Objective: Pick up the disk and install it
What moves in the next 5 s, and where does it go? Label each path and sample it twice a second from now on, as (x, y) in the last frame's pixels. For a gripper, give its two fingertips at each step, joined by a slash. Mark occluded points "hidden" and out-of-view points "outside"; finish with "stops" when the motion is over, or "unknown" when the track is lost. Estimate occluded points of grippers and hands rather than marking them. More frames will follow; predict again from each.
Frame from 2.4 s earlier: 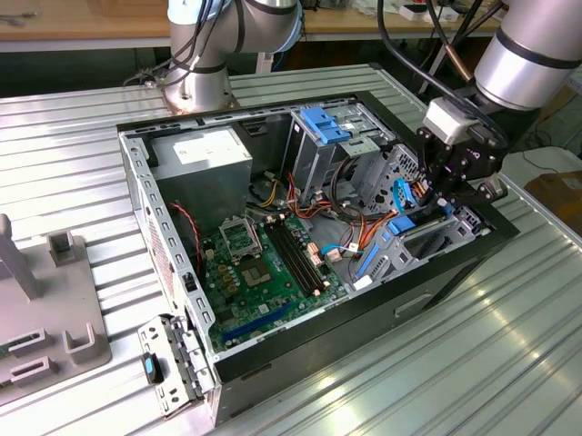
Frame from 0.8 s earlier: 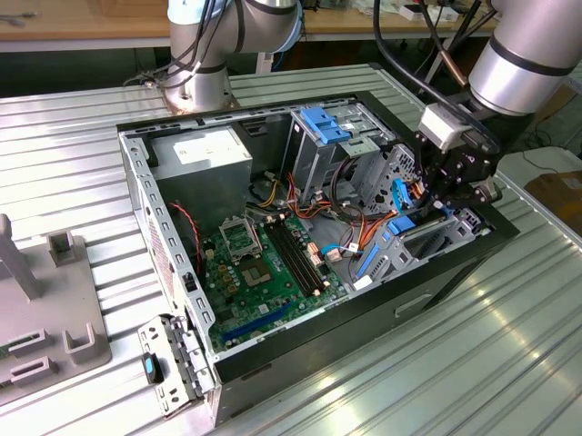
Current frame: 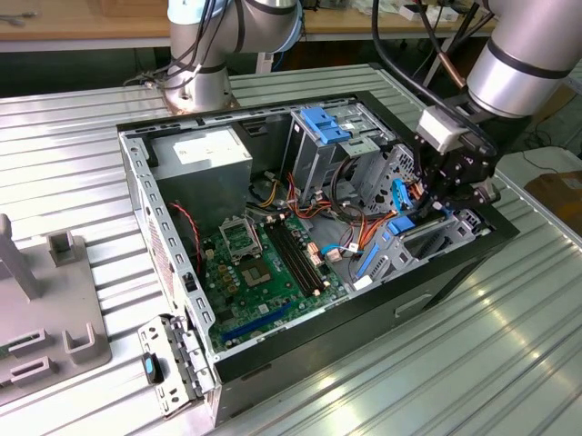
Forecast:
black SATA power connector: (422, 210) (422, 210) (425, 207) (431, 201) (434, 196) stops
gripper: (424, 208)/(428, 212) (424, 208)/(427, 212) (422, 206)/(429, 214) (428, 197)/(436, 205) (435, 188)/(443, 196) (434, 186)/(442, 194) (430, 188)/(438, 196) stops

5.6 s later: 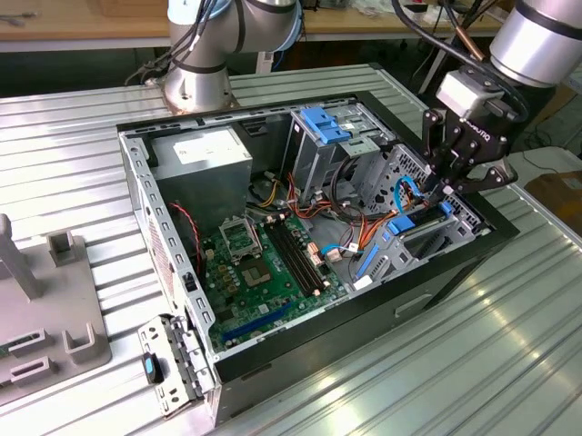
black SATA power connector: (432, 196) (426, 196) (423, 196) (424, 198) (426, 200) (426, 201) stops
gripper: (429, 190)/(437, 199) (424, 190)/(431, 198) (421, 189)/(428, 197) (422, 191)/(425, 195) (425, 194)/(428, 198) (428, 199)/(431, 202) (427, 202)/(430, 206) stops

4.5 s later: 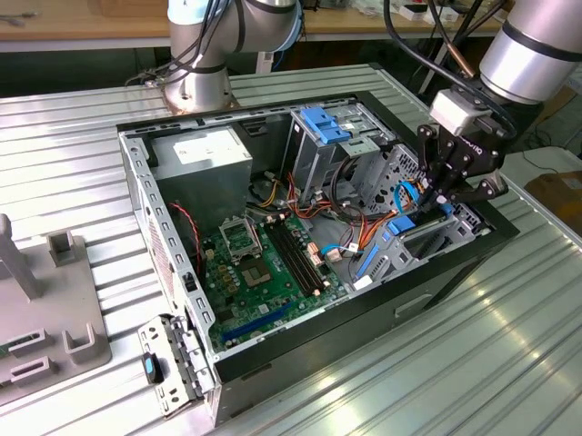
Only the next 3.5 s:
gripper: (428, 204)/(431, 207) (427, 204)/(431, 208) (428, 204)/(431, 207) (428, 205)/(431, 208) (426, 208)/(429, 211) (424, 208)/(429, 213) (427, 198)/(437, 208) (438, 183)/(449, 193)

